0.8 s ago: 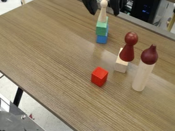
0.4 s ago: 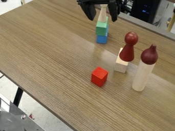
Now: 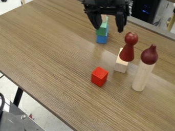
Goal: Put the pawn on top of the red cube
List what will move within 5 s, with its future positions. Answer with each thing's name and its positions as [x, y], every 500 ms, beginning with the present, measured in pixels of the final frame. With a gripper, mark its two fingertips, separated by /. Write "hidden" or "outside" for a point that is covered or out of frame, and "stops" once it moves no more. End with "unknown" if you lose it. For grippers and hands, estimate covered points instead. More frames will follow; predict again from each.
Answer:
dark red wooden pawn: [129, 47] [129, 47] [129, 47] [129, 47] [130, 45] [131, 43] [130, 43] [120, 41] [106, 51] [97, 61] [98, 64]
black robot gripper: [98, 29]/[120, 32] [103, 34]/[125, 38] [108, 39]/[130, 44] [113, 44]/[135, 49] [118, 45]/[138, 49] [124, 44]/[140, 47] [124, 44]/[139, 47] [114, 42]/[129, 44] [98, 50]/[113, 53] [89, 60]/[104, 65] [91, 63]/[105, 69]

